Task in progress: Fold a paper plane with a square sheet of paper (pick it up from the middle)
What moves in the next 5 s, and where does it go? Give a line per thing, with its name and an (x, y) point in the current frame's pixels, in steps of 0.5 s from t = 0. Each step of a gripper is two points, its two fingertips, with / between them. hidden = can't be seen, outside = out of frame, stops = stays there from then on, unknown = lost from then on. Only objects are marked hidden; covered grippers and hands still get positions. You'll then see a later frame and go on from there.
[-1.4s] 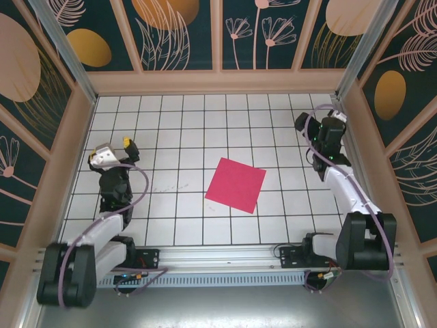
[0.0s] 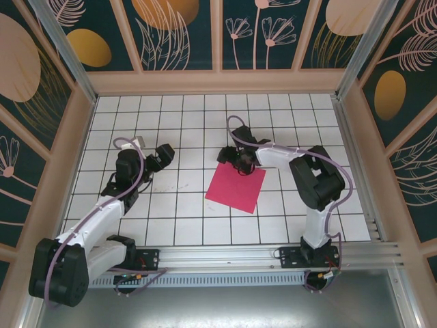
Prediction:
red square sheet of paper: (236, 185) (232, 179) (230, 175) (230, 175) (231, 176) (231, 176) (230, 175) (229, 172) (227, 169) (217, 151) (225, 164)
robot's left gripper: (154, 157)/(170, 148) (160, 165)/(176, 157) (185, 179)/(202, 175) (182, 176)/(201, 172) (179, 170)/(198, 167) stops
robot's right gripper: (222, 161)/(237, 168) (207, 156)/(223, 159) (223, 158)/(239, 163) (226, 173)/(242, 175) (224, 167)/(244, 167) (220, 173)/(242, 170) (219, 175)/(241, 170) (221, 174)/(236, 170) (221, 167)/(227, 167) (218, 147)/(223, 150) (225, 159)/(234, 164)

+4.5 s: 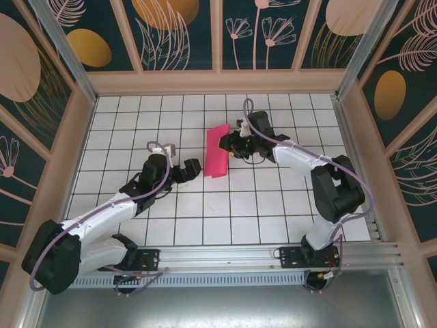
red square sheet of paper: (217, 151) (225, 164) (233, 165) stops
robot's left gripper: (179, 167)/(198, 163) (180, 168)/(199, 163) (192, 164)/(208, 160) (219, 157)/(228, 153) (228, 162)/(233, 159) (233, 163)/(236, 160) (236, 158)/(236, 158) (232, 164)/(232, 164) (229, 165)/(229, 164) stops
robot's right gripper: (218, 146)/(223, 150) (225, 159)/(234, 164) (236, 159)/(247, 165) (239, 164)/(251, 171) (241, 161)/(251, 169) (241, 160)/(251, 168) (244, 156)/(256, 166) (249, 152)/(264, 164) (244, 157)/(258, 168) (243, 162)/(255, 171) (238, 166)/(249, 173)

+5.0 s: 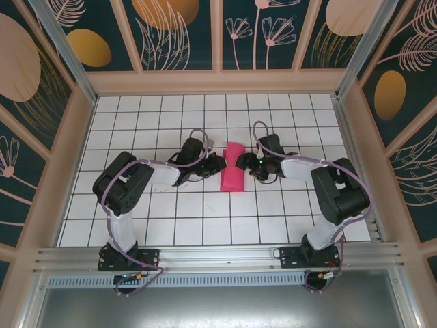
robot's left gripper: (226, 166)/(227, 165) (213, 154)/(220, 151) (205, 157)/(213, 154) (205, 157)/(213, 154) (206, 158)/(213, 154) (206, 158)/(214, 154) (209, 158)/(215, 155) (215, 163)/(221, 160) (219, 162)/(222, 160) (225, 163)/(225, 163) (225, 165)/(226, 165)

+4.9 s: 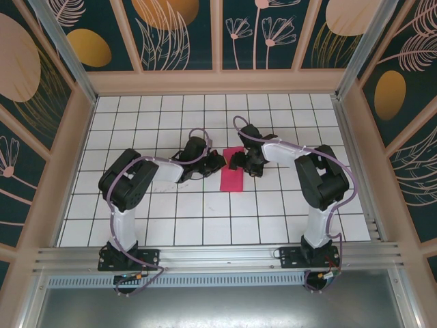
robot's right gripper: (234, 169)/(251, 174) (234, 169)/(251, 174) (234, 169)/(251, 174) (233, 160)/(252, 166) (241, 159)/(241, 159) (238, 165)/(238, 165) (236, 168)/(237, 168) (239, 178)/(239, 178) (240, 177)/(240, 177) (241, 183)/(241, 183) (239, 181)/(239, 181)

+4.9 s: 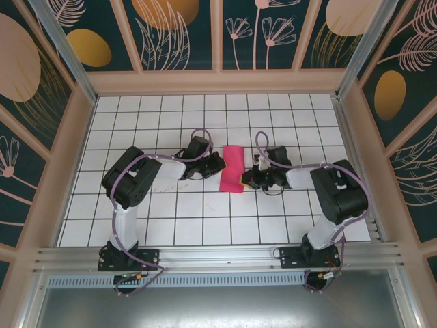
robot's right gripper: (240, 182)/(240, 182) (239, 187)/(239, 187) (237, 187)/(237, 187) (237, 190)/(237, 190) (237, 191)/(237, 191) (242, 171)/(242, 171) (241, 167)/(241, 167) (242, 171)/(242, 172) (242, 160)/(242, 160) (242, 162)/(242, 162) (242, 154)/(242, 154)

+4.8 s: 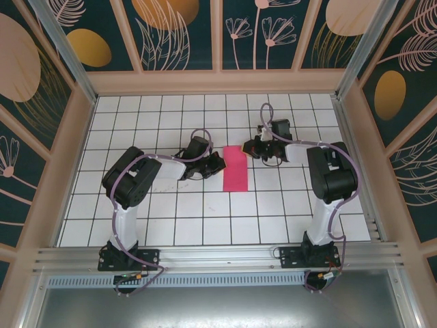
robot's left gripper: (225, 167)/(225, 167) (225, 167)/(225, 167) (225, 167)/(225, 167) (225, 167)/(225, 167) (225, 167)/(225, 167) (225, 167)/(225, 167) (225, 167)/(225, 167) (225, 167)/(225, 167) (223, 155)/(226, 154) (233, 162)/(234, 162) (230, 170)/(230, 170)
robot's right gripper: (241, 150)/(241, 150) (242, 157)/(242, 157) (243, 148)/(243, 148) (243, 152)/(243, 152) (243, 146)/(243, 146) (243, 149)/(244, 149) (239, 156)/(239, 156) (241, 176)/(241, 176) (236, 177)/(236, 177) stops

